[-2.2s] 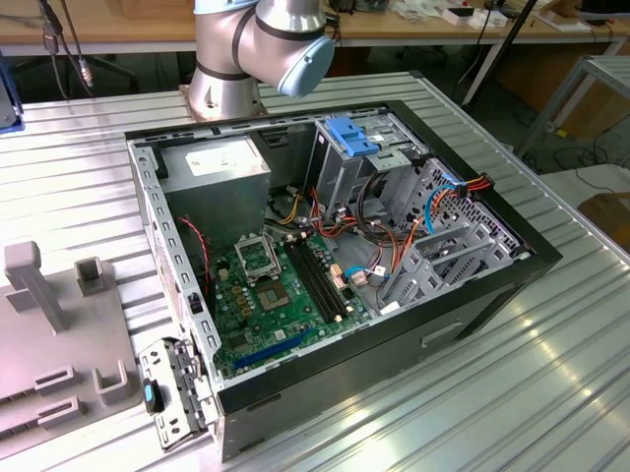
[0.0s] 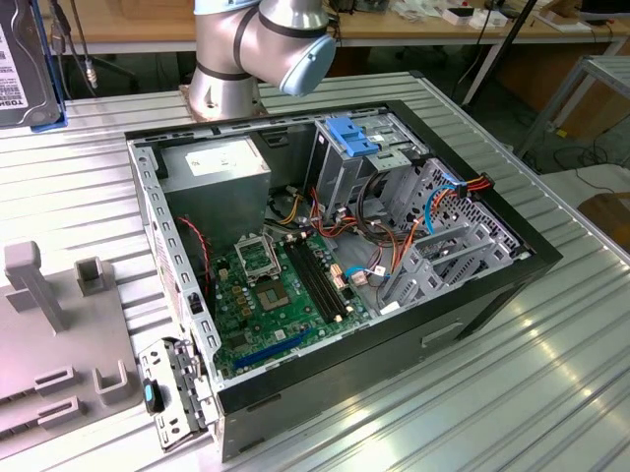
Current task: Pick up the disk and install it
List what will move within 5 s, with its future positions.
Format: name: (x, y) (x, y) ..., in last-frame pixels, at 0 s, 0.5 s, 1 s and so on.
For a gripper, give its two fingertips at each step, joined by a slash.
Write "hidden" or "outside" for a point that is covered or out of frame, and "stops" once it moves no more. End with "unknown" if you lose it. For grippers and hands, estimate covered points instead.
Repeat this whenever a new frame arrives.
hard disk in blue caddy: (20, 63) (24, 61) (27, 59) (30, 58) (32, 57) (37, 55) (44, 52) (51, 49) (65, 49) (80, 48) (87, 49)
gripper: outside outside outside outside outside outside outside outside outside outside/(45, 3) outside/(53, 5)

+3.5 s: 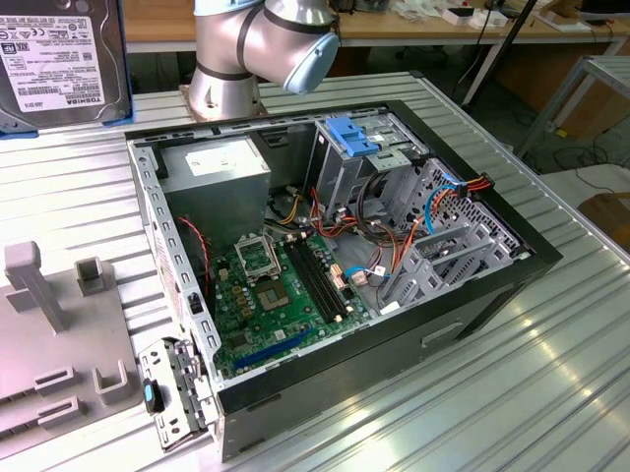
hard disk in blue caddy: (51, 49) (65, 49) (80, 48) (87, 49) (99, 49) (114, 49) (125, 56) (136, 63) (147, 71) (159, 78) (182, 83)
gripper: outside outside outside/(45, 3) outside/(53, 5) outside/(69, 6) outside/(88, 7) outside/(98, 8) outside/(118, 10) outside/(124, 15) (123, 21)/(135, 40) (150, 34)/(163, 53)

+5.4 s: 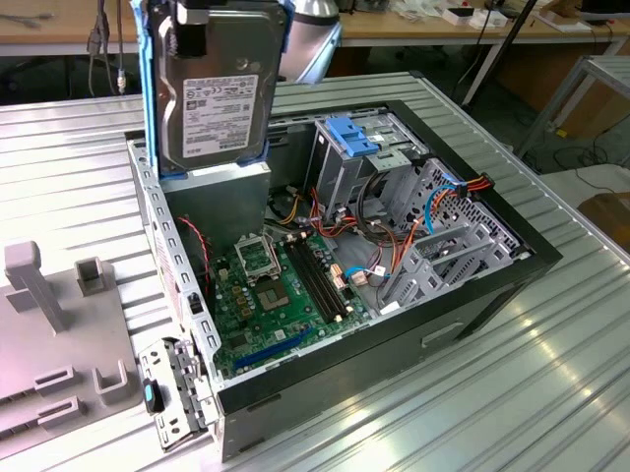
hard disk in blue caddy: (210, 87) (240, 85) (266, 83) (280, 82) (293, 86) (307, 94) (317, 110) (323, 118) (324, 120) stops
gripper: (179, 36)/(193, 54) (218, 37)/(232, 55) (236, 37)/(251, 54) (252, 38)/(268, 55) (270, 40)/(286, 57) (284, 50)/(300, 67) (295, 69)/(313, 87) (301, 77)/(319, 96) (302, 78)/(320, 97) stops

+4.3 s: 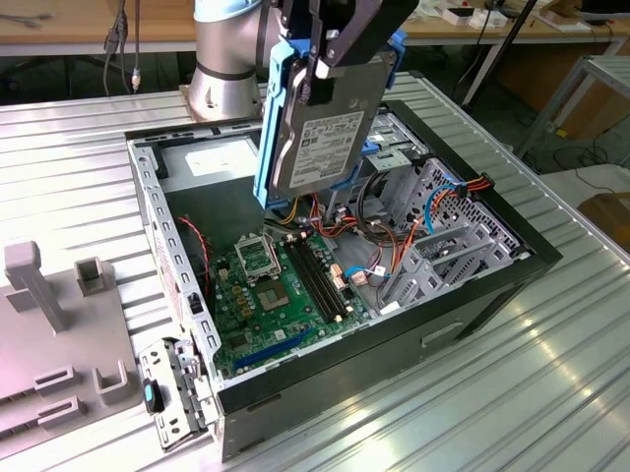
hard disk in blue caddy: (325, 121) (326, 123) (328, 124) (329, 126) (331, 128) (331, 129) (332, 129) (333, 129) (339, 135) (345, 141) (350, 147)
gripper: (303, 79)/(321, 98) (305, 81)/(323, 100) (306, 82)/(324, 102) (307, 83)/(326, 103) (308, 85)/(327, 105) (309, 86)/(328, 106) (309, 86)/(328, 106) (310, 87)/(328, 107) (311, 88)/(330, 109) (315, 94)/(335, 114) (322, 102)/(342, 124)

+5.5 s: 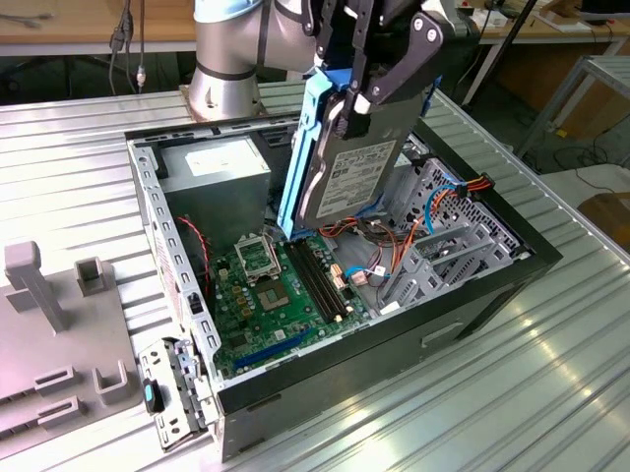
hard disk in blue caddy: (356, 152) (375, 150) (393, 147) (403, 145) (406, 145) (408, 146) (414, 153) (420, 157) (425, 160) (429, 162) (437, 161)
gripper: (334, 108)/(355, 130) (353, 107)/(374, 128) (378, 104)/(399, 124) (393, 102)/(414, 121) (395, 101)/(416, 121) (395, 102)/(417, 121) (401, 108)/(423, 128) (409, 115)/(431, 135) (417, 117)/(438, 137) (421, 119)/(441, 139) (432, 118)/(452, 138)

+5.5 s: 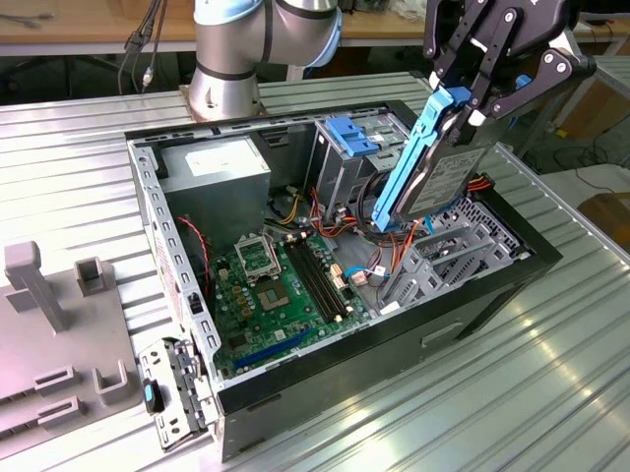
hard disk in blue caddy: (444, 159) (444, 159) (445, 159) (448, 158) (460, 163) (470, 178) (476, 180) (482, 183) stops
gripper: (440, 118)/(460, 137) (440, 118)/(460, 137) (440, 118)/(460, 137) (443, 117)/(463, 137) (456, 120)/(476, 139) (467, 139)/(488, 158) (478, 142)/(499, 161) (481, 144)/(502, 163) stops

